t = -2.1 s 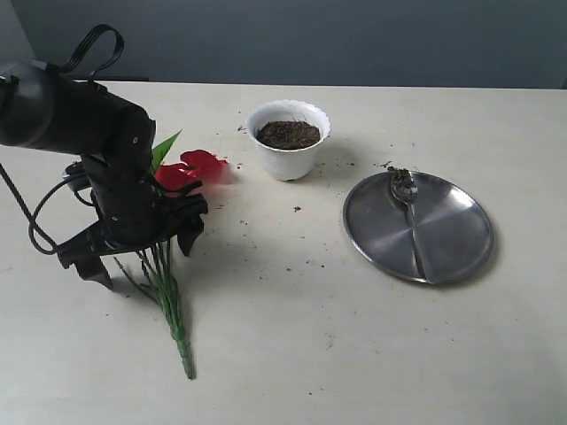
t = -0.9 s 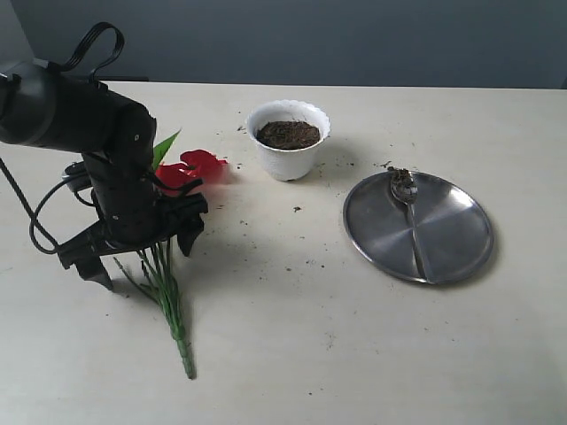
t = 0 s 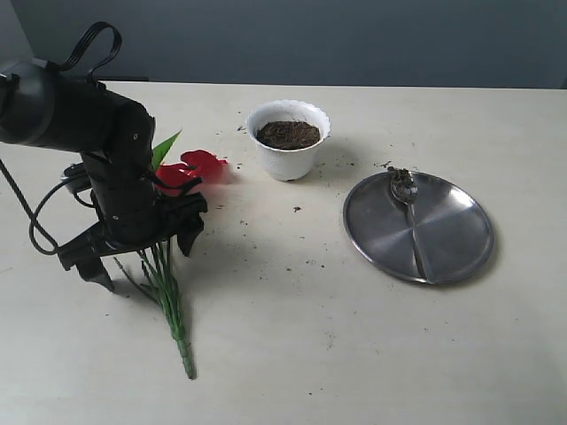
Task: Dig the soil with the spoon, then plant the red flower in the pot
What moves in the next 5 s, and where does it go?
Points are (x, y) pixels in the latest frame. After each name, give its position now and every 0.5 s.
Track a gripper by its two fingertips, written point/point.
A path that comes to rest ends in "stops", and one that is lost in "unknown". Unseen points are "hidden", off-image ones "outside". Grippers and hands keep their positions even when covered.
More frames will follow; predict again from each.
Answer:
red flower with green stems: (173, 232) (174, 233) (172, 236) (172, 236) (172, 236) (168, 236) (162, 237) (159, 194) (153, 141) (146, 80) (174, 49)
black robot gripper: (113, 291)/(187, 256) (123, 288)/(187, 257) (149, 284)/(175, 267) (149, 284)/(175, 267) (149, 284)/(175, 267) (157, 283)/(168, 274) (150, 282)/(159, 274) (148, 238)/(158, 233) (145, 171)/(158, 166) (141, 88)/(158, 83) (172, 18)/(188, 12)

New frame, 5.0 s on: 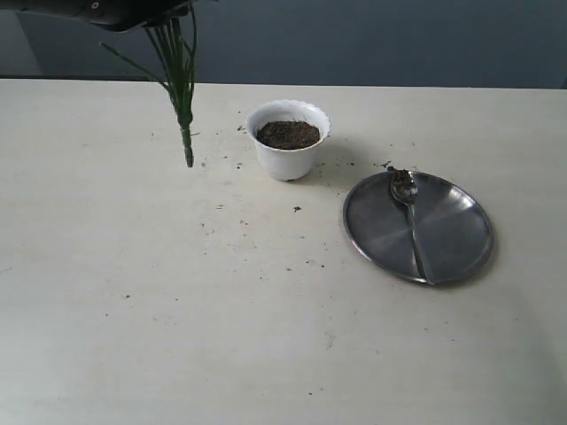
red flower with green stems: (174, 49) (174, 40) (174, 32) (222, 38) (254, 41) (279, 47) (287, 50) (286, 37) (288, 47) (283, 49) (283, 50)
black robot gripper: (172, 18)/(188, 12) outside outside outside outside outside (311, 17)/(311, 7) (304, 9)/(303, 1) (305, 29)/(305, 19) (300, 40)/(300, 30) (301, 41)/(301, 31)

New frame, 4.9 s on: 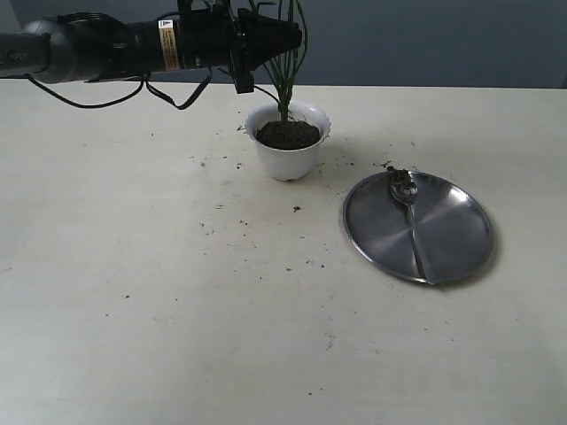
black robot gripper: (300, 40)/(300, 30) (303, 45)/(303, 35) (306, 50)/(306, 40) (306, 57)/(306, 47) (303, 65)/(303, 54) (301, 72)/(300, 61) (300, 75)/(299, 65) (300, 76)/(299, 66) (299, 78)/(298, 68) stops

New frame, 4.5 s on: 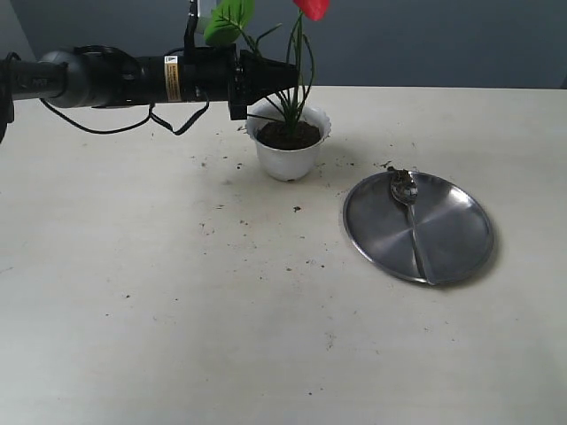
red flower with green stems: (283, 54) (282, 54) (281, 54) (281, 54) (280, 53) (281, 53) (284, 52) (276, 52) (262, 52) (279, 51) (295, 50)
black robot gripper: (298, 80)/(297, 70) (297, 80)/(296, 71) (297, 81)/(296, 71) (297, 81)/(296, 72) (297, 81)/(296, 72) (297, 84)/(296, 75) (297, 91)/(296, 82) (292, 98)/(291, 89) (285, 104)/(284, 95) (291, 106)/(291, 97) (298, 107)/(298, 99)

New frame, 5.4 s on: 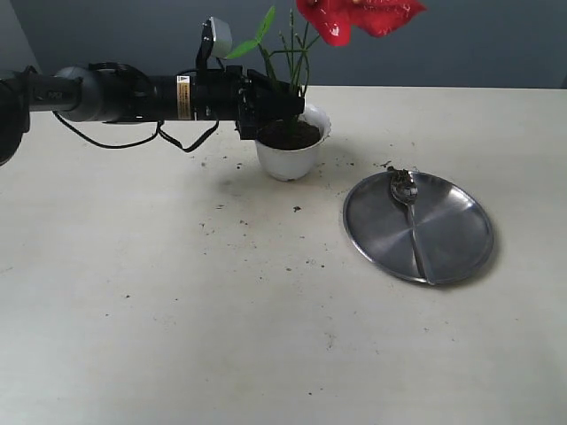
red flower with green stems: (308, 50) (304, 47) (298, 47) (308, 49) (308, 50) (304, 50) (304, 52) (304, 52) (302, 52) (297, 51) (294, 58)
black robot gripper: (303, 109)/(303, 100) (299, 107)/(299, 98) (300, 106)/(297, 94) (299, 101)/(290, 79) (291, 102)/(284, 82) (287, 108)/(276, 84) (286, 115)/(275, 91) (284, 121)/(274, 99) (281, 119)/(271, 98) (271, 114)/(264, 95) (266, 111)/(258, 95)

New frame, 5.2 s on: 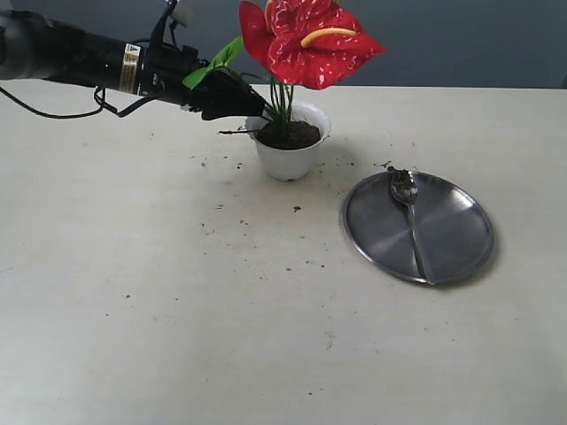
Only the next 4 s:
red flower with green stems: (293, 60) (289, 59) (286, 59) (284, 59) (283, 57) (270, 43) (284, 42) stops
black robot gripper: (265, 110)/(257, 96) (264, 109)/(257, 95) (265, 100)/(257, 88) (266, 92)/(259, 81) (269, 85)/(263, 75) (265, 78)/(263, 71) (273, 75)/(271, 68) stops

